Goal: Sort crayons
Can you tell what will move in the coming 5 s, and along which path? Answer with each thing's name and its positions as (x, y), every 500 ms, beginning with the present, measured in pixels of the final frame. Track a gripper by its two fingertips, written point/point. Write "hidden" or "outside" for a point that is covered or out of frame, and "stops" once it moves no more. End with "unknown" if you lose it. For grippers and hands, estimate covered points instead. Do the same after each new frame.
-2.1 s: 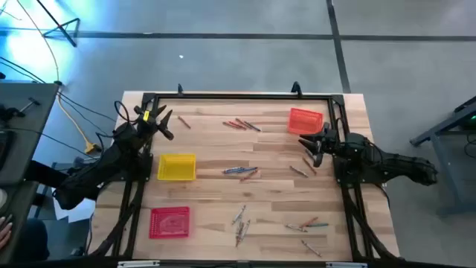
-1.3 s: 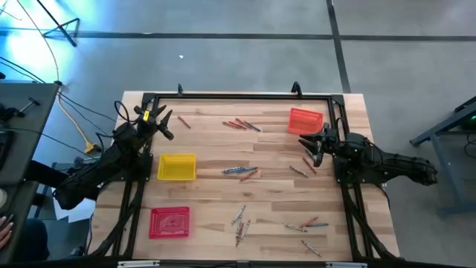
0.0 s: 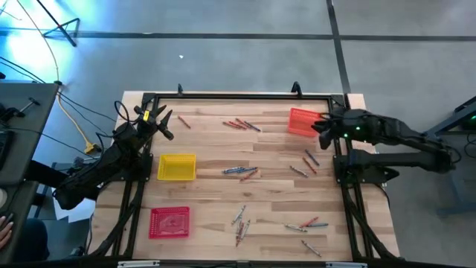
robot's right gripper: (311, 127)/(314, 125) (303, 147)/(305, 145) (301, 170)/(303, 167) (299, 173)/(301, 170) (295, 171)/(297, 168) (295, 173)/(298, 170) (297, 173)/(298, 172) (297, 162)/(297, 162) (302, 132)/(302, 132) (301, 126)/(301, 126) (305, 114)/(305, 114)

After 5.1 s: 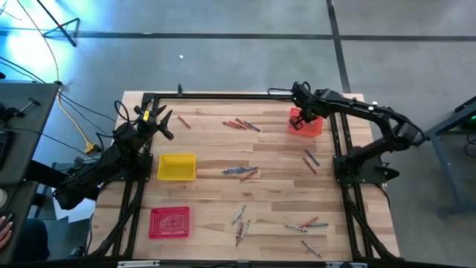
robot's right gripper: (305, 117)/(306, 117) (305, 122)/(305, 122) (304, 123)/(306, 121) (308, 122)/(311, 119) (305, 149)/(308, 146) (308, 165)/(311, 162) (307, 165)/(310, 163) (303, 165)/(305, 163) stops

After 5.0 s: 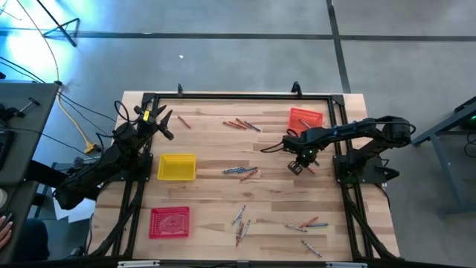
orange crayon: (308, 167) (308, 167) (308, 167) hidden hidden (240, 111) (236, 114) (232, 120) (228, 122) stops
robot's left gripper: (167, 106)/(172, 110) (167, 106)/(171, 109) (175, 112)/(176, 116) (184, 122)/(184, 126) (200, 124)/(201, 129) (224, 123)/(226, 128) (230, 118)/(233, 124) (231, 120)/(233, 126) stops
robot's right gripper: (303, 165)/(304, 165) (303, 165)/(304, 165) (298, 162)/(299, 161) (263, 143)/(263, 143) (244, 124)/(244, 124) (238, 106)/(238, 106) (236, 113)/(236, 113) (233, 119)/(233, 118) (228, 121)/(228, 120) (228, 121)/(228, 121) (232, 125)/(232, 119)

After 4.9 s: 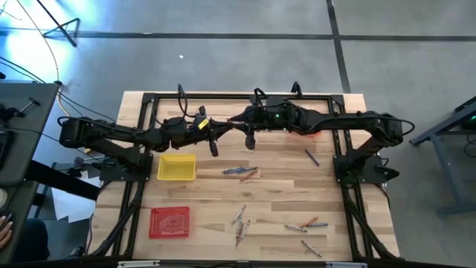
orange crayon: (228, 123) (214, 122) hidden hidden hidden (182, 175) stops
robot's left gripper: (233, 125)/(233, 125) (214, 125)/(215, 125) (174, 154)/(174, 154) (173, 162)/(174, 162) (173, 165)/(175, 168) (189, 145)/(191, 149) (181, 117)/(181, 121) (182, 119)/(181, 121) (183, 121)/(183, 123) (185, 122)/(184, 124) (184, 126)/(184, 126)
robot's right gripper: (230, 124)/(230, 120) (256, 125)/(259, 117) (262, 132)/(265, 125) (263, 133)/(266, 126) (264, 133)/(267, 126) (264, 134)/(267, 126) (265, 133)/(268, 126) stops

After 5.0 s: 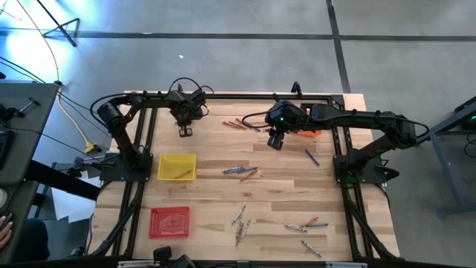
robot's left gripper: (184, 126)/(184, 126) (186, 118)/(186, 118) (195, 127)/(195, 127) (182, 158)/(182, 158) (171, 164)/(171, 164) (172, 166)/(172, 166) (174, 168)/(175, 169) (175, 168)/(177, 171) (206, 148)/(208, 152) (213, 130)/(215, 134) (210, 122)/(213, 126)
robot's right gripper: (267, 130)/(269, 123) (267, 130)/(270, 123) (267, 130)/(270, 123) (266, 130)/(270, 123) (266, 130)/(270, 123) (267, 130)/(270, 123) (269, 132)/(273, 125) (270, 132)/(273, 125) (283, 139)/(287, 132) (303, 156)/(309, 151) (308, 157)/(314, 153)

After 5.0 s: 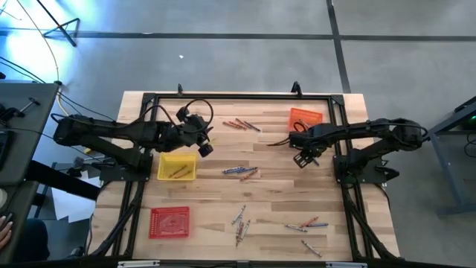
dark blue crayon: (312, 157) (312, 157) (314, 161) (315, 160) (311, 157) hidden hidden hidden hidden hidden (273, 100)
robot's left gripper: (210, 122)/(213, 126) (209, 118)/(211, 121) (207, 112)/(210, 115) (207, 109)/(209, 112) (207, 109)/(209, 112) (205, 106)/(207, 109) (195, 81)/(198, 84) (193, 59)/(197, 62) (192, 52)/(196, 54) (226, 92)/(228, 96) (239, 125)/(239, 130)
robot's right gripper: (308, 157)/(314, 153) (306, 155)/(312, 151) (307, 161)/(312, 158) (309, 159)/(310, 159) (307, 153)/(307, 153) (300, 118)/(300, 118) (302, 102)/(302, 102) (299, 81)/(299, 81) (297, 84)/(297, 84) (282, 91)/(282, 91) (263, 109)/(263, 109)

